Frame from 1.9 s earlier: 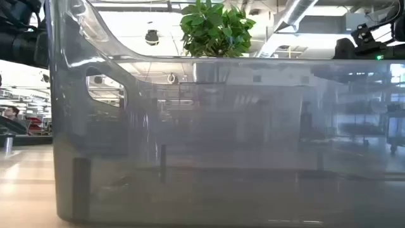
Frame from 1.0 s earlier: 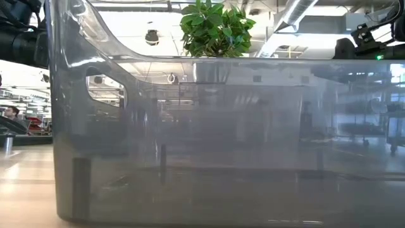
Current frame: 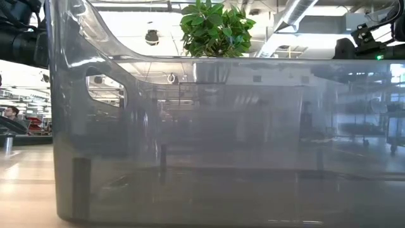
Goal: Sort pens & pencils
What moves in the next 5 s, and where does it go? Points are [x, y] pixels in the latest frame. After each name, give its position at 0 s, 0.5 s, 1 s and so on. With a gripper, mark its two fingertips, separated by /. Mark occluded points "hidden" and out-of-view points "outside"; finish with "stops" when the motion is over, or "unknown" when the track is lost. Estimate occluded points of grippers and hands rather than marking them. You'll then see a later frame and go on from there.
right gripper: [313, 73]/[311, 69] [313, 73]/[311, 69] [313, 73]/[311, 69] [313, 77]/[309, 73] [323, 101]/[312, 100] [329, 120]/[313, 120] [329, 122]/[313, 122] [332, 128]/[315, 128] [333, 134]/[317, 134] [332, 137]/[318, 137] [331, 140]/[318, 140]

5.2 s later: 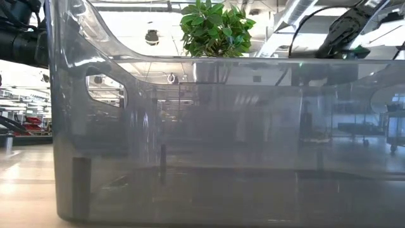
right gripper: [330, 142]/[318, 142] [326, 145]/[321, 145] [321, 144]/[316, 144] [316, 143]/[312, 143] [291, 111]/[287, 110] [270, 94]/[265, 93] [262, 111]/[257, 109] [261, 122]/[256, 121] [265, 120]/[254, 119] [274, 91]/[263, 90] [287, 48]/[282, 46]

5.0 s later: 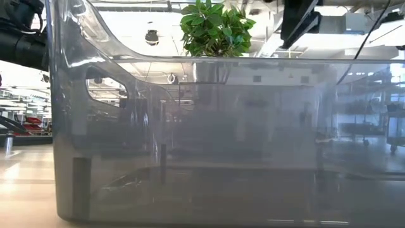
right gripper: [287, 48]/[282, 46] [329, 85]/[320, 84] [345, 124]/[332, 122] [353, 134]/[340, 132] [360, 142]/[347, 141] [361, 143]/[349, 141] [359, 144]/[351, 142] [356, 145]/[351, 144] [354, 145]/[350, 144] [337, 124]/[332, 122] [283, 62]/[279, 60]

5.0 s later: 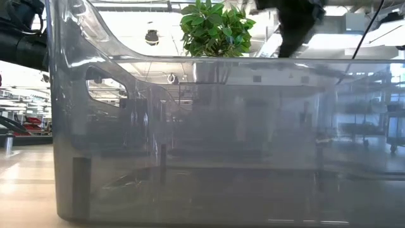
left gripper: [114, 76]/[109, 76] [113, 77]/[109, 77] [113, 78]/[109, 78] [113, 79]/[109, 79] [113, 79]/[109, 79] [113, 79]/[109, 79] [113, 79]/[109, 79] [113, 79]/[109, 79] [110, 75]/[105, 75] [103, 79]/[97, 83] [96, 100]/[84, 106]
right gripper: [283, 62]/[279, 60] [247, 73]/[242, 71] [229, 87]/[224, 85] [227, 100]/[221, 97] [230, 101]/[219, 97] [236, 57]/[230, 51] [283, 42]/[282, 37] [300, 55]/[299, 46] [297, 65]/[296, 57] [292, 71]/[290, 65] [291, 72]/[289, 66]

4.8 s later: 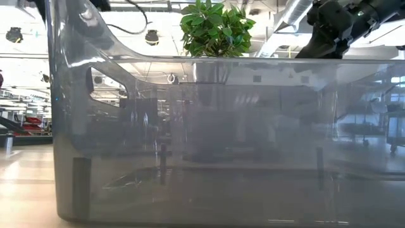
dark pen: hidden hidden hidden hidden hidden hidden hidden [174, 54] [210, 41] [231, 75] hidden
left gripper: [94, 90]/[82, 96] [100, 116]/[87, 120] [106, 133]/[92, 136] [110, 138]/[98, 140] [113, 142]/[104, 144] [114, 142]/[109, 144] [123, 120]/[119, 122] [153, 76]/[148, 79] [192, 59]/[185, 64] [211, 92]/[204, 97] [212, 89]/[204, 93]
right gripper: [291, 72]/[289, 66] [292, 73]/[290, 66] [292, 74]/[290, 67] [293, 77]/[290, 69] [293, 80]/[290, 71] [293, 80]/[290, 72] [293, 80]/[290, 72] [293, 80]/[290, 72] [293, 80]/[290, 72] [293, 81]/[290, 73] [296, 82]/[293, 75]

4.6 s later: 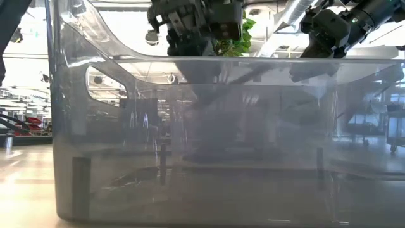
left gripper: [213, 101]/[206, 105] [212, 86]/[203, 90] [210, 70]/[199, 74] [194, 55]/[184, 59] [156, 42]/[151, 46] [139, 39]/[137, 43] [139, 41]/[136, 45] stops
right gripper: [294, 81]/[290, 73] [297, 83]/[293, 76] [300, 84]/[296, 79] [309, 85]/[304, 81] [326, 85]/[320, 82] [362, 102]/[354, 97] [385, 131]/[374, 125] [390, 147]/[378, 143] [397, 155]/[384, 152] [401, 160]/[390, 158] [399, 160]/[391, 158]

